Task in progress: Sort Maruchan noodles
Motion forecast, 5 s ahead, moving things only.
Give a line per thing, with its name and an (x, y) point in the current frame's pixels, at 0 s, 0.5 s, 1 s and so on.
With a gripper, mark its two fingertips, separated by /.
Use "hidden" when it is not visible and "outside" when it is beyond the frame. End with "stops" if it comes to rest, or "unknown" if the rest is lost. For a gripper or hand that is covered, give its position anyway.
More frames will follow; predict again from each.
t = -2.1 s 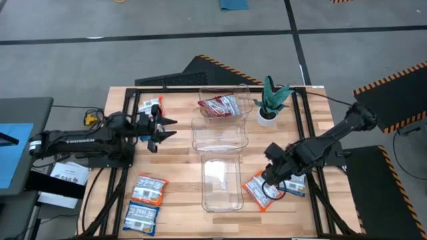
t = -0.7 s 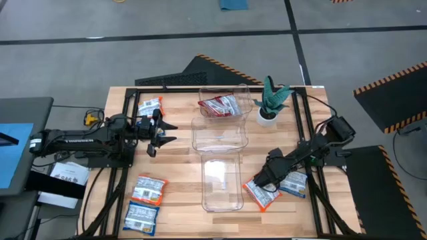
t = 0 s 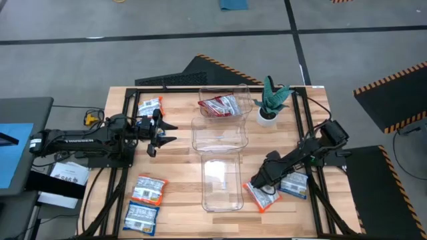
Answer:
blue noodle packet: (294, 184) (285, 177) (256, 154) (234, 132) (232, 133) (226, 136) (223, 136) stops
robot's left gripper: (178, 129)/(176, 137) (177, 128)/(176, 137) (177, 128)/(176, 137) (177, 128)/(176, 137) (177, 128)/(176, 136) (177, 128)/(176, 136) (177, 128)/(176, 136) (177, 127)/(176, 136) (177, 128)/(176, 136) (176, 130)/(175, 139) (176, 118)/(179, 126)
robot's right gripper: (284, 171)/(289, 169) (283, 161)/(283, 161) (249, 149)/(249, 149) (219, 124)/(219, 124) (227, 121)/(227, 121) (228, 121)/(229, 119) (231, 121)/(233, 118) (231, 122)/(233, 118) (239, 126)/(242, 123) (260, 130)/(263, 126) (260, 131)/(262, 128)

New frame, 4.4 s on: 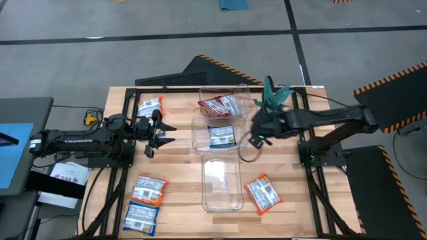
blue noodle packet: (150, 129) (150, 129) (150, 129) (150, 129) (150, 129) (151, 129) (171, 126) (199, 131) (213, 144) (216, 146) (216, 146)
robot's left gripper: (176, 130)/(175, 139) (177, 121)/(178, 129) (162, 121)/(167, 127) (158, 125)/(163, 131) (156, 127)/(161, 132) (157, 130)/(157, 130) (170, 129)/(170, 129) (199, 129)/(199, 129) (204, 130)/(204, 130) (190, 123)/(192, 133) (175, 163)/(174, 172)

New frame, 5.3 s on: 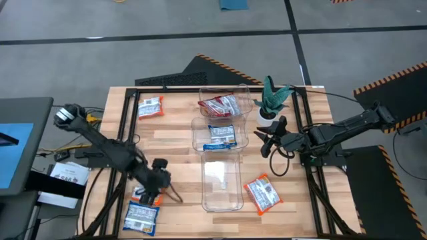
orange noodle packet: (149, 189) (149, 189) (155, 187) (164, 182) (166, 181) (166, 181) (166, 181) (166, 182) (167, 182) (167, 183) (173, 176)
robot's left gripper: (167, 184)/(163, 193) (159, 187)/(155, 196) (157, 186)/(156, 187) (165, 181)/(165, 181) (168, 176)/(168, 178) (160, 185)/(158, 196) (158, 186)/(155, 197) (157, 184)/(155, 195) (157, 188)/(157, 188) (158, 186)/(158, 186) (168, 175)/(168, 175)

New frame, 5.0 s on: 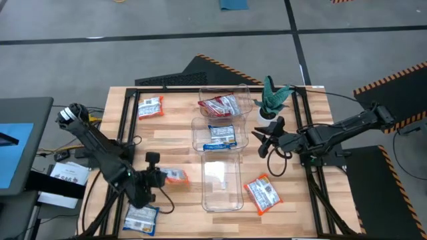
orange noodle packet: (173, 176) (180, 165) (178, 167) (178, 167) (178, 165) (176, 160) (181, 159) (208, 176) (219, 174) (223, 167) (226, 167)
robot's left gripper: (168, 175)/(168, 175) (177, 160)/(177, 160) (179, 152)/(179, 153) (175, 167)/(174, 177) (176, 170)/(173, 179) (172, 166)/(172, 167) (173, 158)/(173, 158) (205, 170)/(205, 170) (215, 167)/(215, 167) (221, 163)/(221, 163) (223, 161)/(223, 162)

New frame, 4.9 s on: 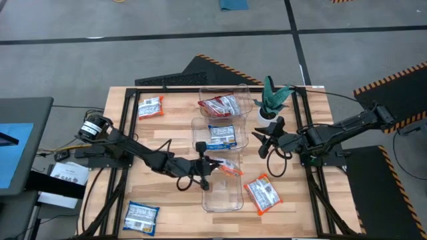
orange noodle packet: (150, 108) (150, 108) (150, 108) (150, 108) (150, 108) (150, 108) hidden (150, 108) (151, 109) (165, 112) (180, 115)
robot's left gripper: (223, 162)/(223, 162) (223, 153)/(225, 163) (217, 152)/(218, 166) (220, 149)/(221, 163) (205, 145)/(206, 159) (179, 117)/(186, 129) (160, 106)/(169, 112) (156, 108)/(164, 115) (157, 112)/(158, 113) (157, 104)/(157, 104) (165, 107)/(165, 107)

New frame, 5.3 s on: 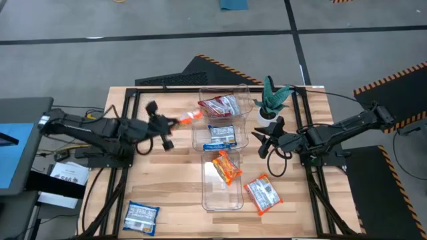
orange noodle packet: (189, 117) (217, 174) (222, 176) stops
robot's left gripper: (180, 118)/(180, 118) (206, 167)/(206, 167) (219, 183)/(219, 183) (222, 173)/(220, 178) (208, 162)/(206, 174) (184, 150)/(184, 162) (182, 148)/(181, 160) stops
robot's right gripper: (252, 132)/(254, 129) (252, 133)/(254, 129) (252, 133)/(254, 129) (252, 133)/(254, 129) (252, 133)/(254, 129) (251, 134)/(254, 131) (264, 167)/(265, 164) (267, 177)/(269, 174) (265, 183)/(273, 176) (260, 181)/(271, 178) (260, 185)/(269, 182)

